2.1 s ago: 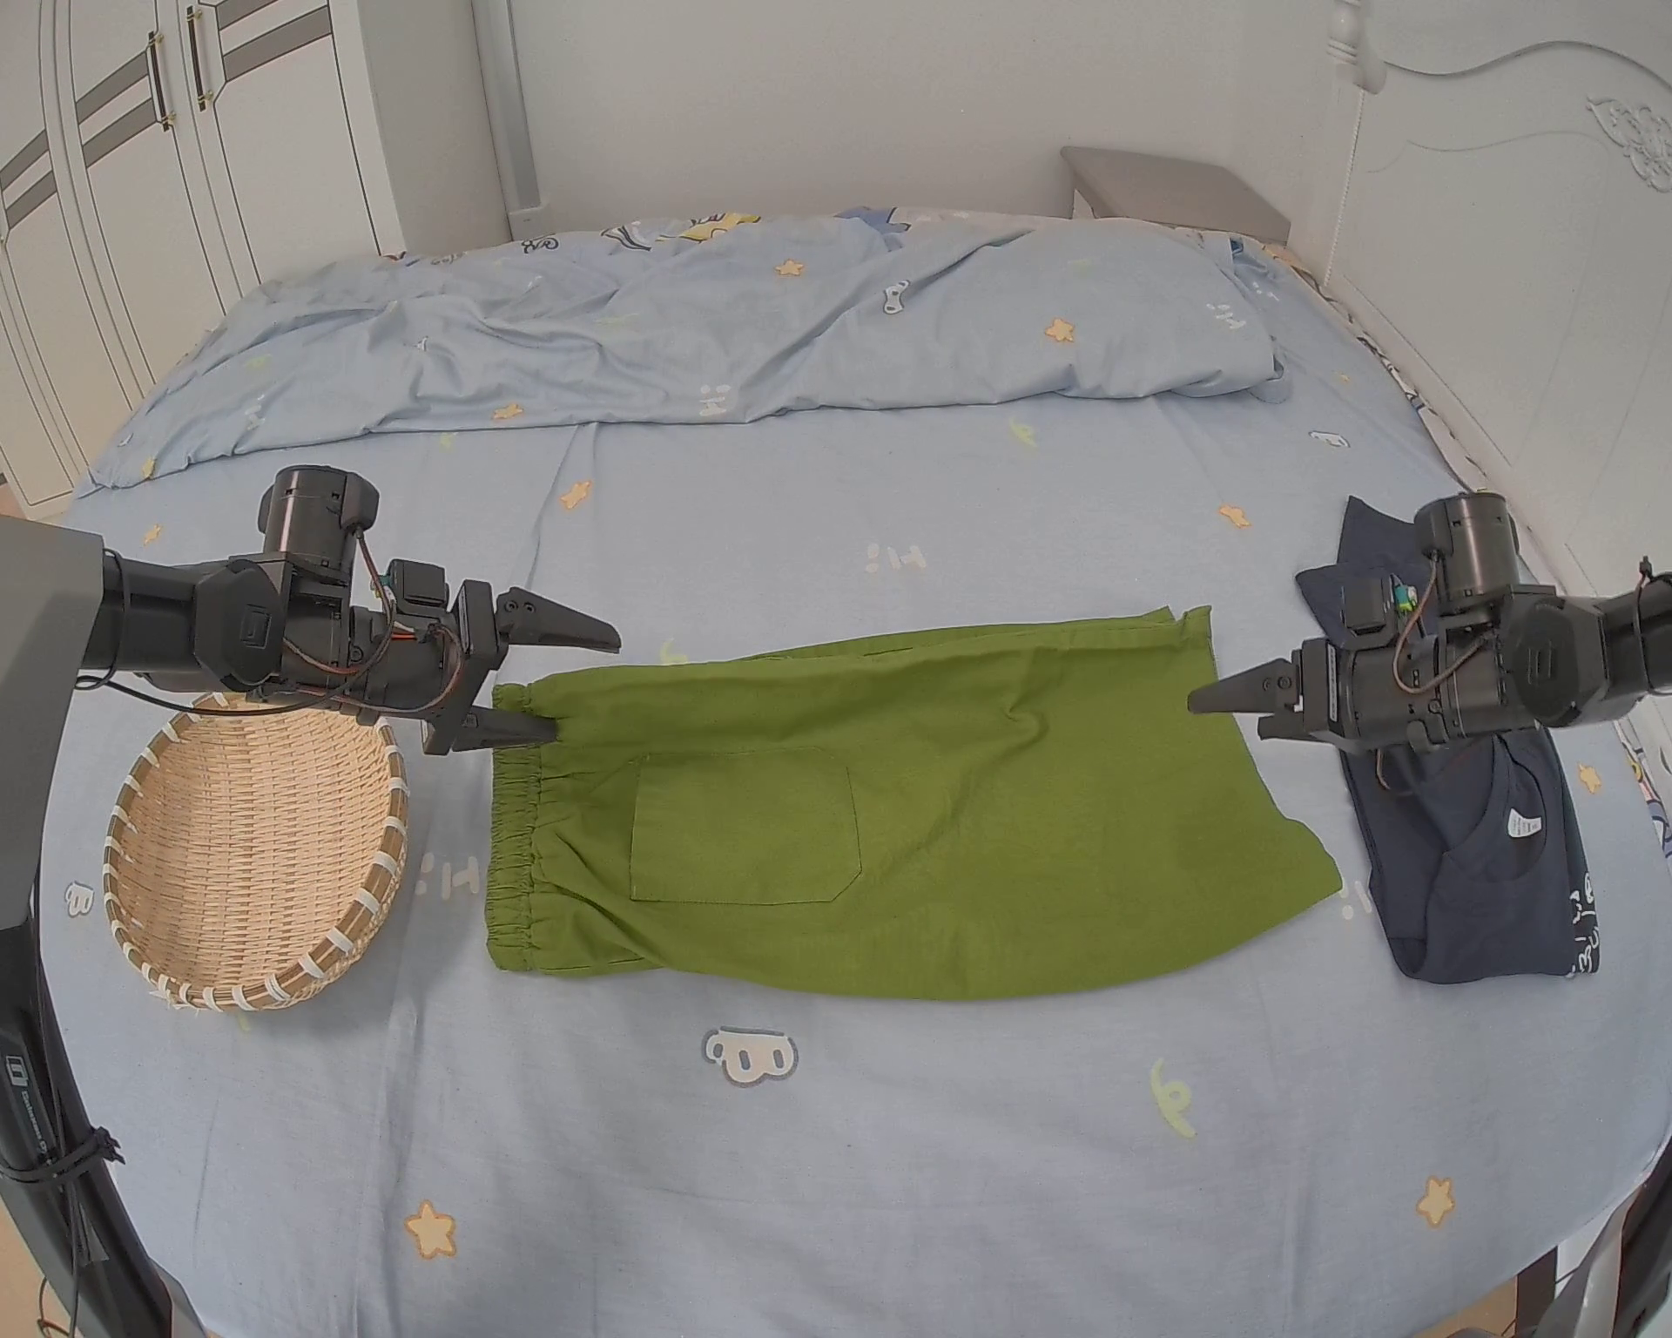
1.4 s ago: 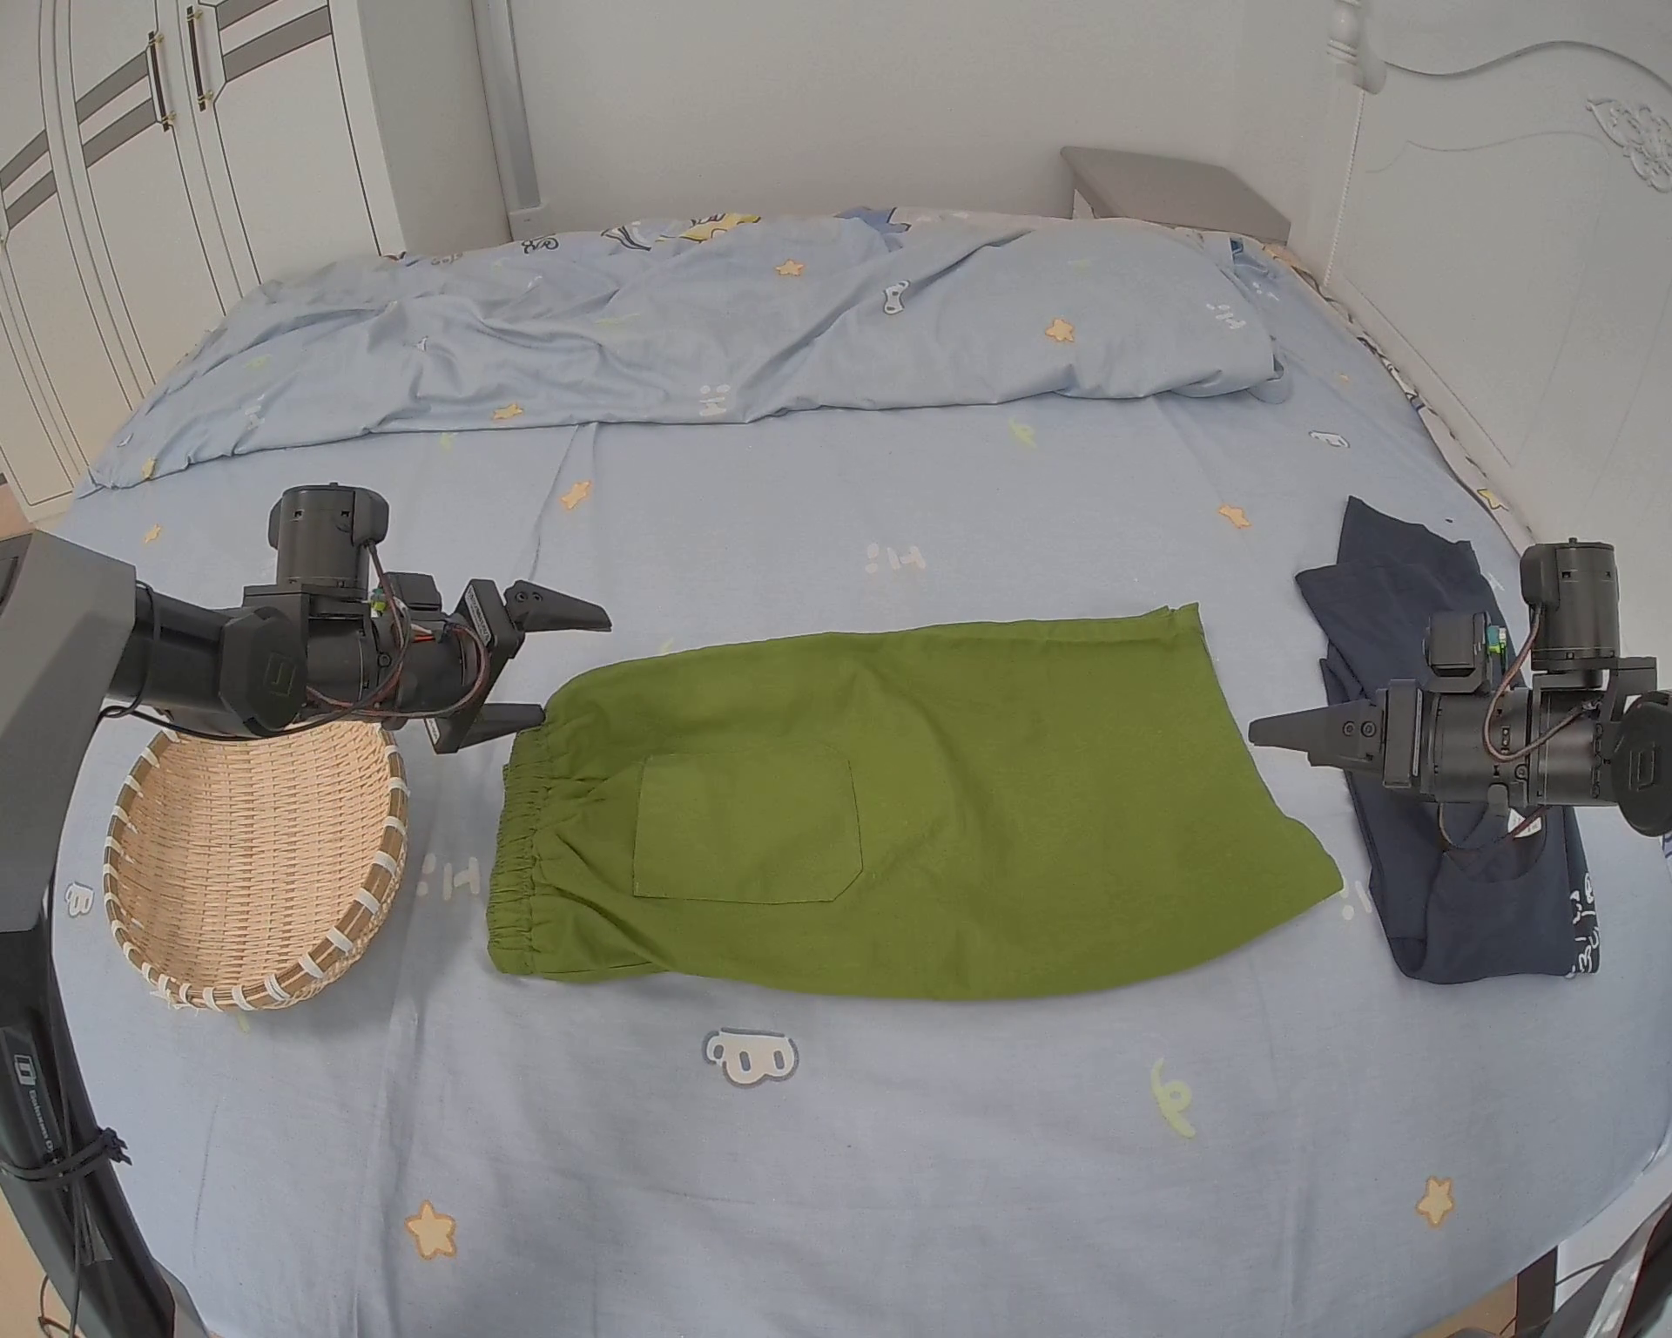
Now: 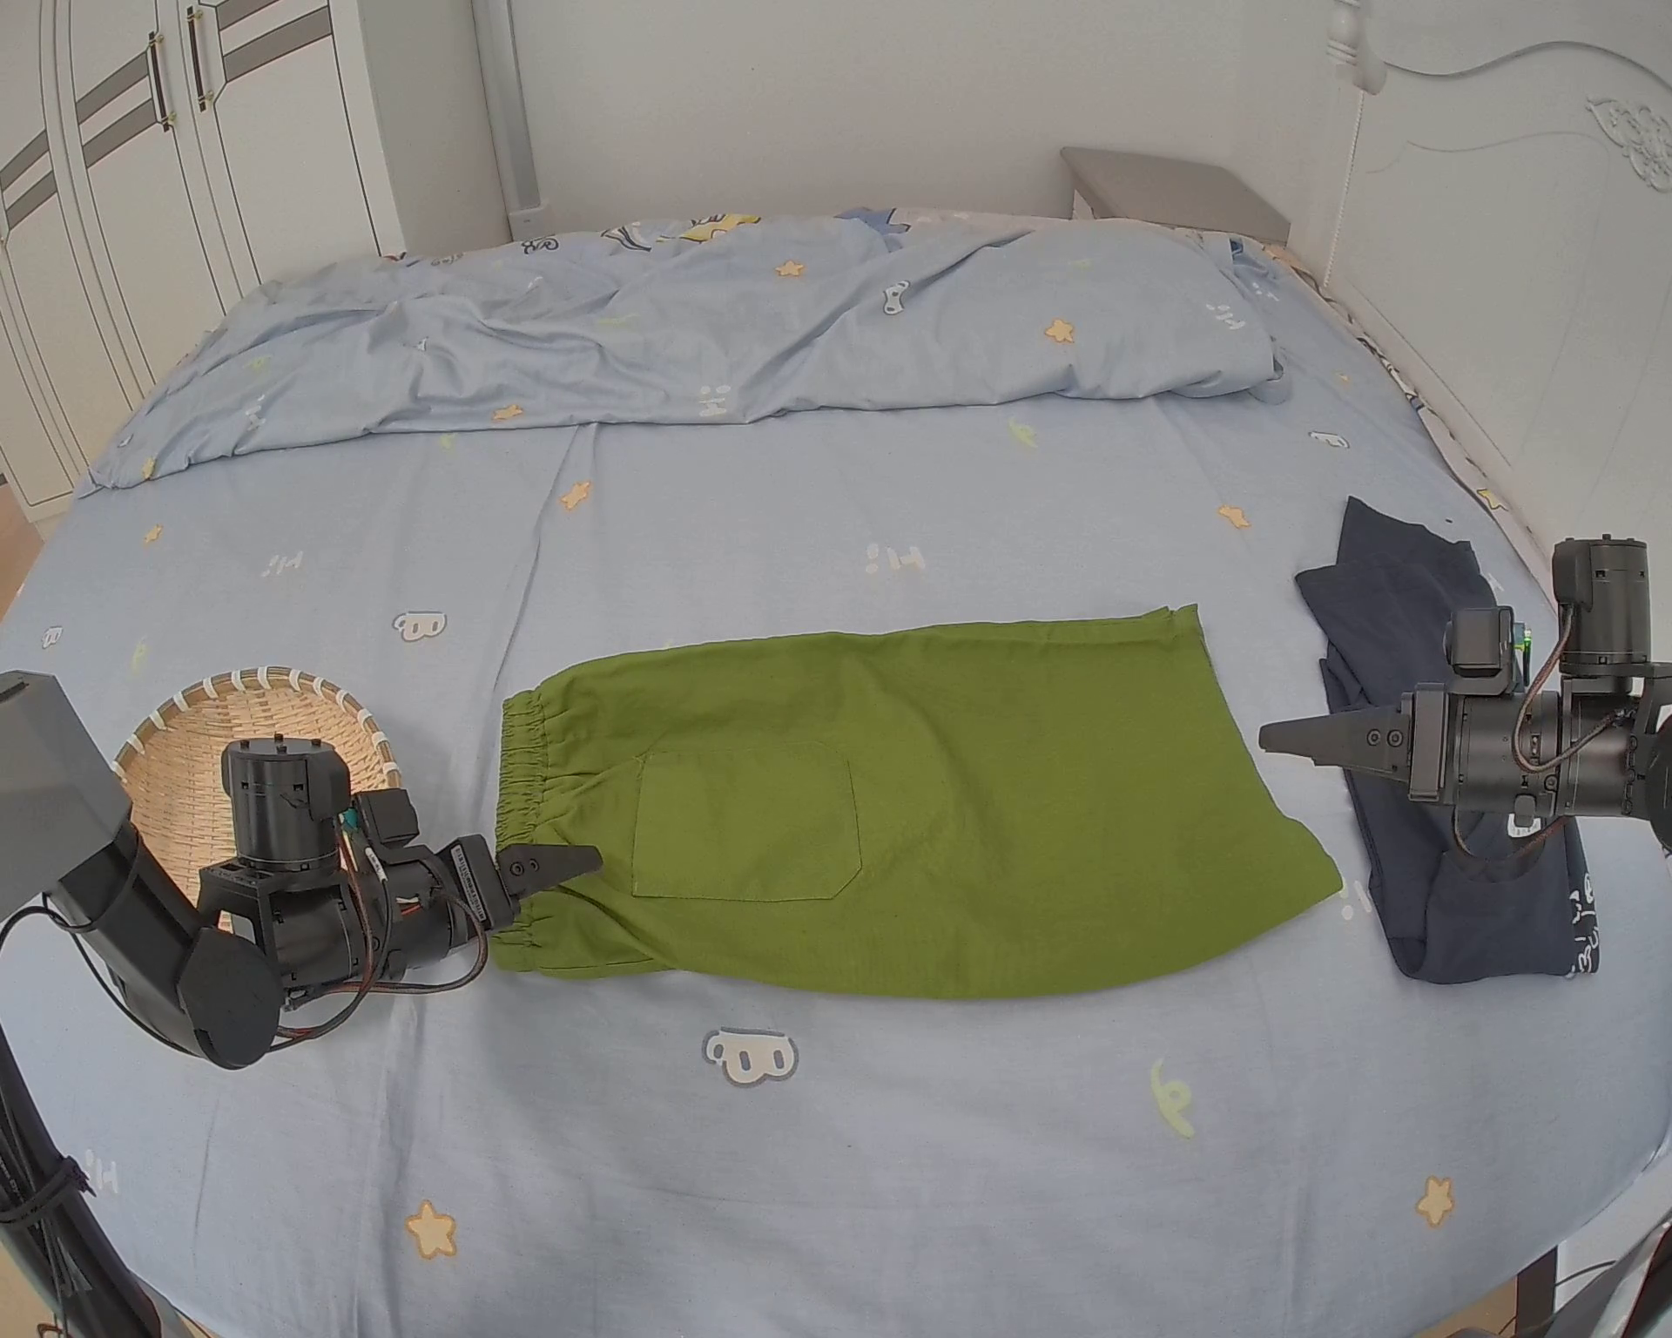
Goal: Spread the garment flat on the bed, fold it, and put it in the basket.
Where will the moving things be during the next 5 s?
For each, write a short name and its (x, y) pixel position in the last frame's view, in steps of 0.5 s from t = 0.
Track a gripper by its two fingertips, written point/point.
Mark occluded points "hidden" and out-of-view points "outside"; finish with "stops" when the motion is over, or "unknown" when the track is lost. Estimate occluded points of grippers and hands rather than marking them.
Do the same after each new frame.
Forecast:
green shorts: (907, 810) (907, 810) (907, 810) (907, 810) (904, 807) (899, 802) (898, 802) (896, 802) (897, 834) (898, 914) (892, 1048)
robot's left gripper: (506, 892)/(587, 849) (503, 881)/(581, 835) (502, 871)/(575, 822) (547, 865)/(588, 822) (554, 853)/(563, 842) (545, 827)/(553, 817) (545, 825)/(553, 815) (543, 821)/(552, 811) (544, 830)/(553, 819) (504, 920)/(515, 911) (456, 1078)/(467, 1074)
robot's right gripper: (1257, 739)/(1306, 751) (1252, 745)/(1302, 756) (1251, 747)/(1302, 758) (1252, 747)/(1303, 760) (1256, 755)/(1312, 778) (1238, 826)/(1299, 851) (1207, 850)/(1260, 883) (1211, 836)/(1240, 867) (1239, 849)/(1242, 853) (1273, 937)/(1277, 941) (1287, 1152)/(1290, 1152)

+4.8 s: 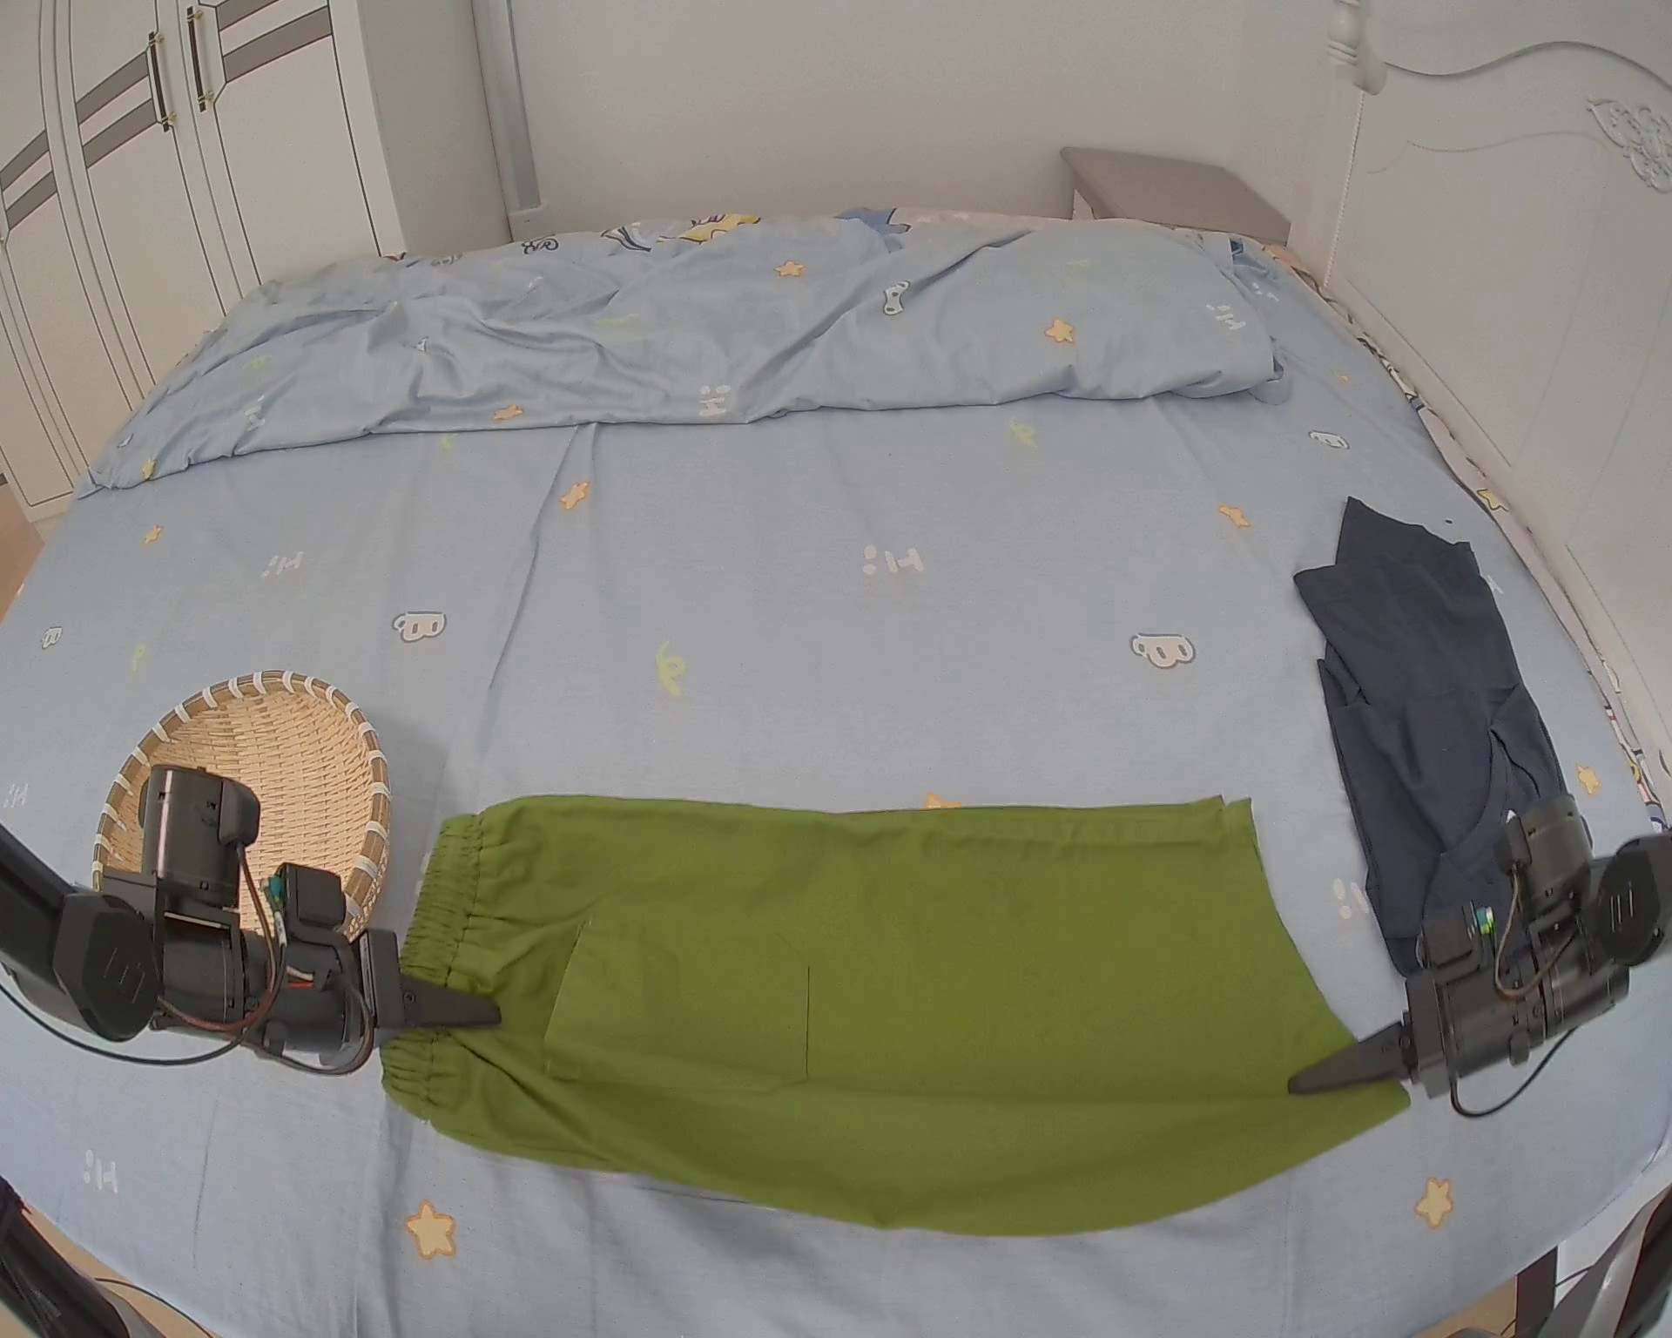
green shorts: (896, 1003) (886, 1116) (836, 1116) (742, 1090) (759, 1072) (823, 1069) (917, 1095) (946, 1127) stops
robot's left gripper: (471, 1009)/(482, 1003) (445, 1134)/(456, 1132) (408, 1103)/(420, 1101) (306, 1008)/(319, 1010) (363, 961)/(381, 970) (594, 977)/(620, 994) (865, 1091)/(895, 1113) (1007, 1121)/(1083, 1172) (1020, 1012)/(1236, 1047) (674, 1011)/(791, 988) (670, 1070)/(766, 1065)
robot's right gripper: (1290, 1082)/(1293, 1084) (1283, 1203)/(1287, 1202) (1286, 1136)/(1328, 1123) (1308, 960)/(1361, 951) (1319, 937)/(1370, 926) (1318, 942)/(1369, 930) (1309, 950)/(1364, 941) (1300, 962)/(1357, 953) (1295, 966)/(1353, 958) (1257, 1018)/(1315, 989) (1087, 1179)/(1164, 1099)

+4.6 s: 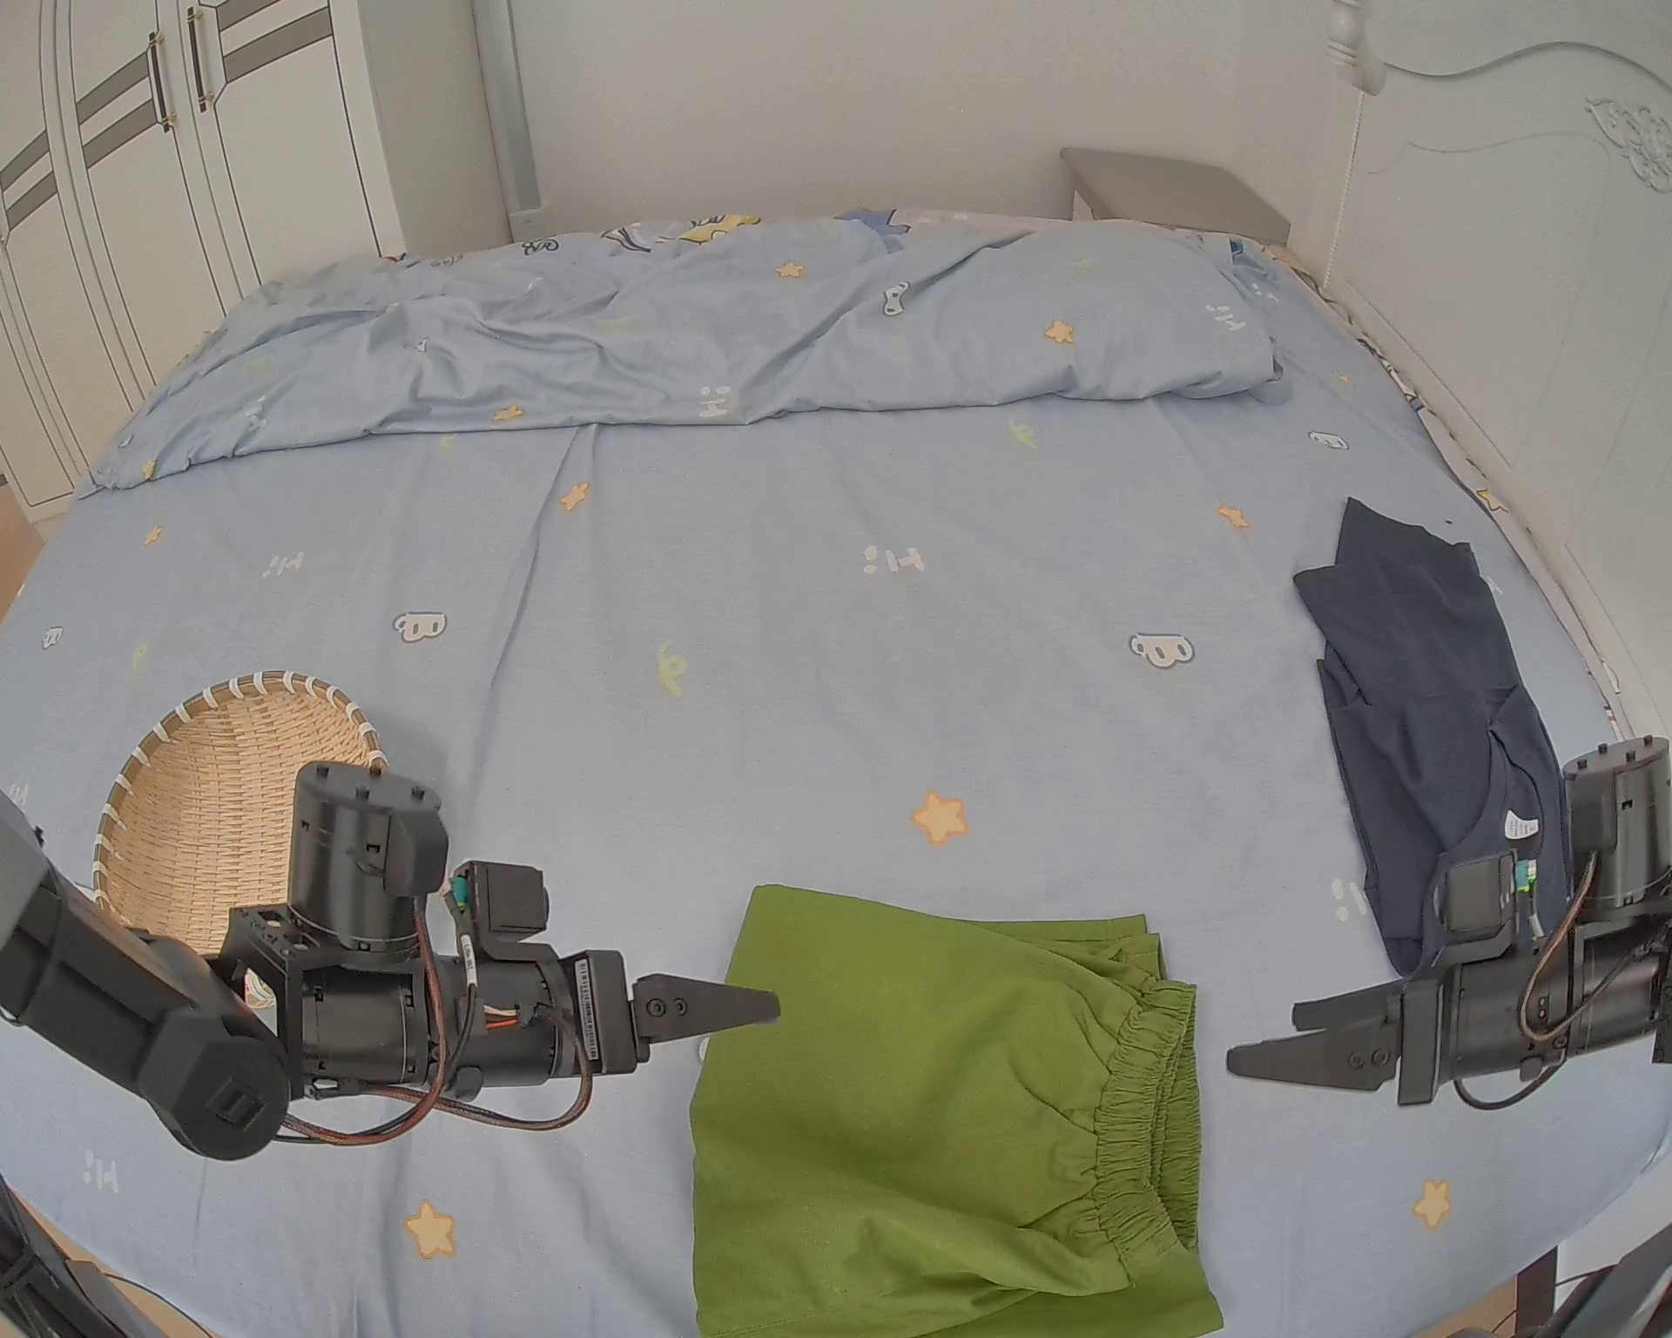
green shorts: (948, 1126) (953, 1128) (958, 1129) (972, 1134) (972, 1134) (968, 1128) (909, 1099) (770, 1028) (711, 965) (683, 933) (686, 902)
robot's left gripper: (658, 1014)/(764, 995) (681, 1080)/(776, 1076) (729, 1109)/(827, 1106) (763, 1135)/(863, 1132) (826, 1154)/(928, 1162) (876, 1169)/(889, 1170) (816, 1135)/(830, 1134) (665, 931)/(679, 929) (623, 831)/(636, 828) (645, 857)/(659, 855) (698, 864)/(713, 864)
robot's right gripper: (1225, 1058)/(1287, 1014) (1051, 1205)/(1132, 1122) (992, 1296)/(1079, 1215) (1058, 1325)/(1138, 1251) (1065, 1320)/(1143, 1246) (1068, 1270)/(1147, 1207) (1173, 1000)/(1242, 979) (1257, 852)/(1316, 860) (1270, 843)/(1327, 851) stops

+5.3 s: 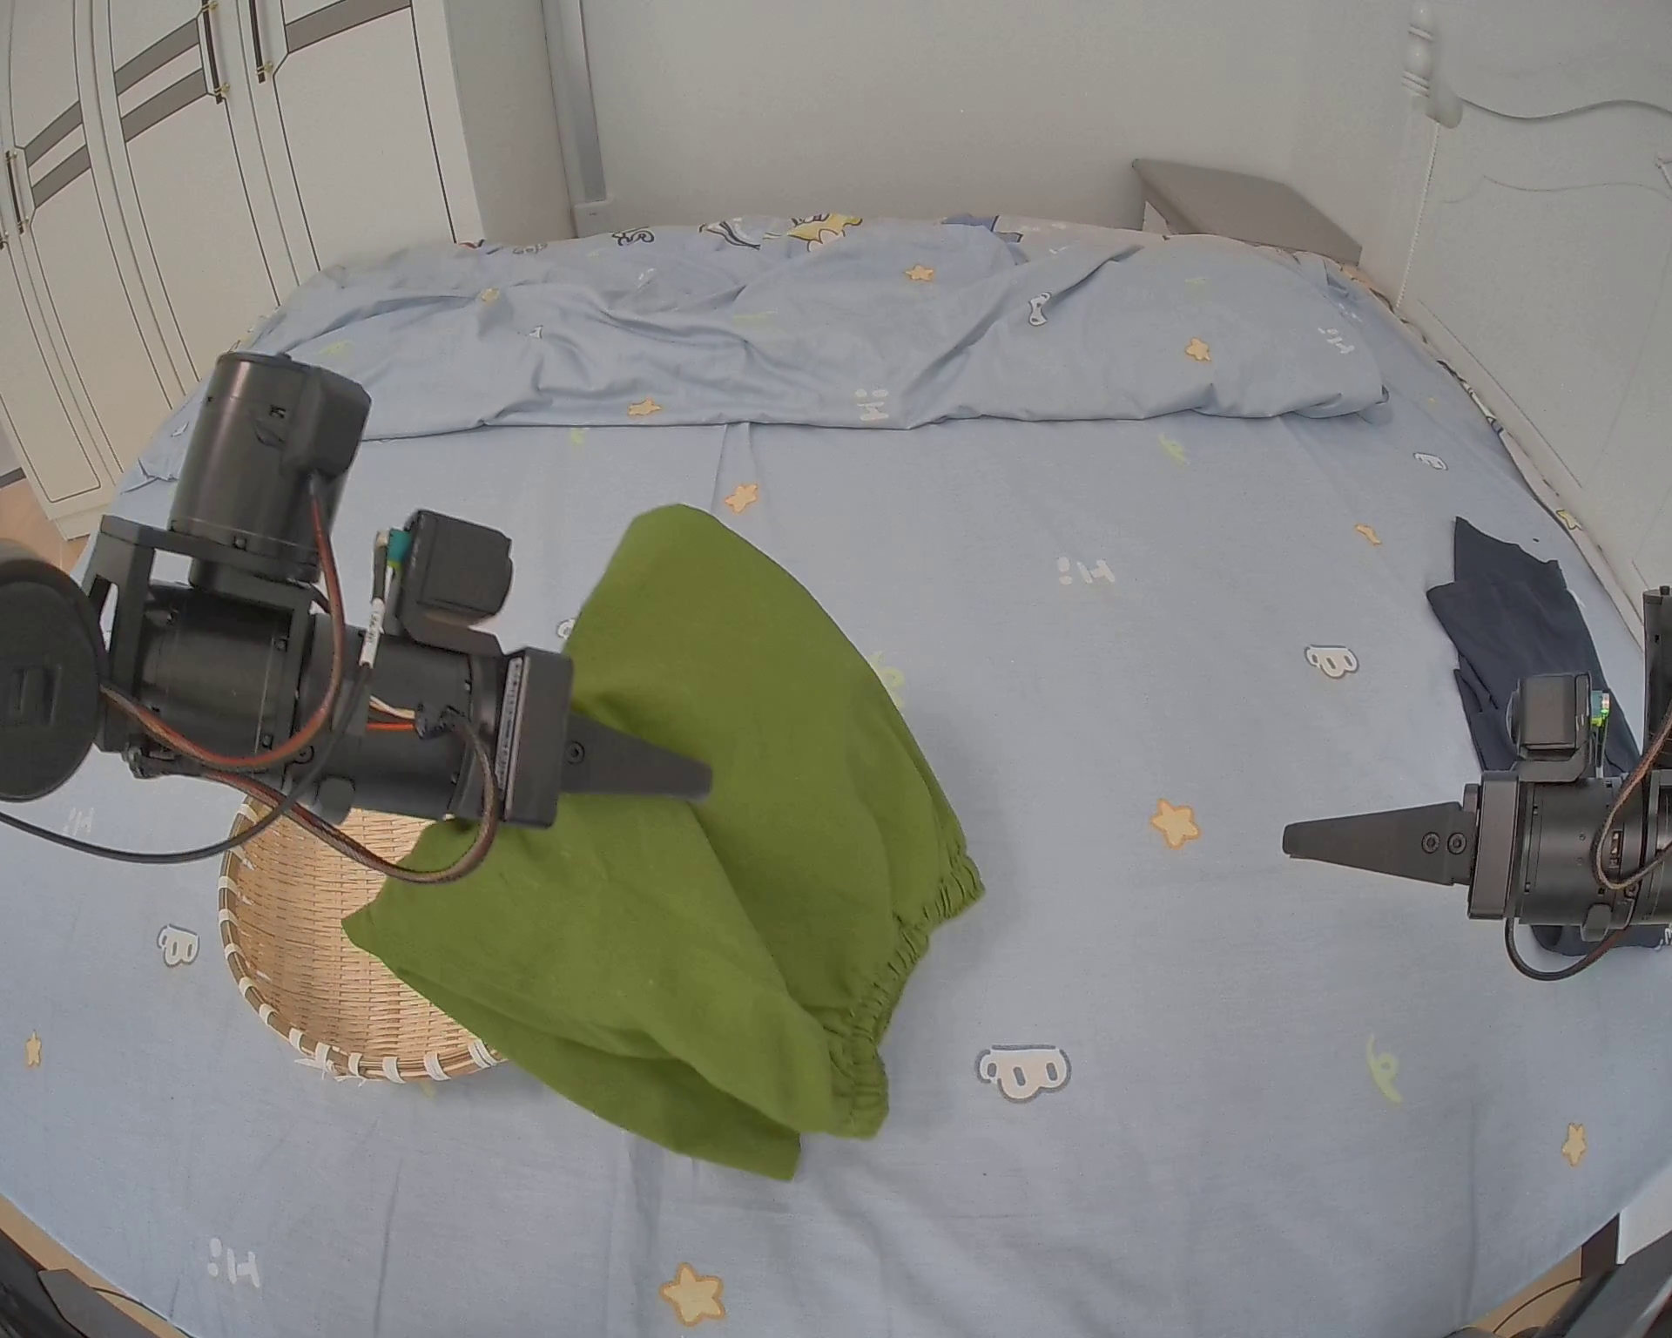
green shorts: (677, 844) (502, 619) (413, 732) (436, 823) (421, 841) stops
robot's left gripper: (683, 759)/(699, 759) (468, 464)/(482, 458) (339, 564)/(351, 557) (345, 841)/(356, 835) (367, 938)/(379, 933) (313, 935)/(409, 893) (197, 828)/(305, 783) (35, 984)/(121, 979) (51, 1136)/(130, 1144) (74, 1129)/(189, 1192) (83, 1127)/(196, 1191)
robot's right gripper: (1281, 840)/(1335, 845) (1292, 824)/(1345, 832) (1297, 823)/(1349, 829) (1310, 825)/(1356, 827) (1307, 833)/(1353, 833) (1306, 835)/(1352, 835) (1389, 875)/(1419, 836) (1569, 1101)/(1586, 984) (1521, 1237)/(1583, 1131) (1579, 1126)/(1664, 1057) (1566, 1132)/(1658, 1059)

